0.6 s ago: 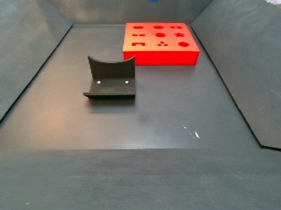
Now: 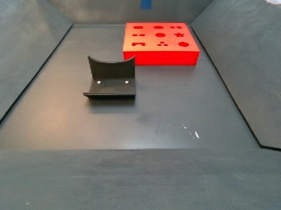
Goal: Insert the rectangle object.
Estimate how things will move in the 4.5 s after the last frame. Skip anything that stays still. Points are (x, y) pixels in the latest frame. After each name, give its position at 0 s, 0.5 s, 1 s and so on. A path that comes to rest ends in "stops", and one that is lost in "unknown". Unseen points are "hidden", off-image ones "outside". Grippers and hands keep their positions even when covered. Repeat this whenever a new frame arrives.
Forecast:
blue rectangular peg: (146, 4) (141, 7) (136, 9) (134, 11) (137, 12) stops

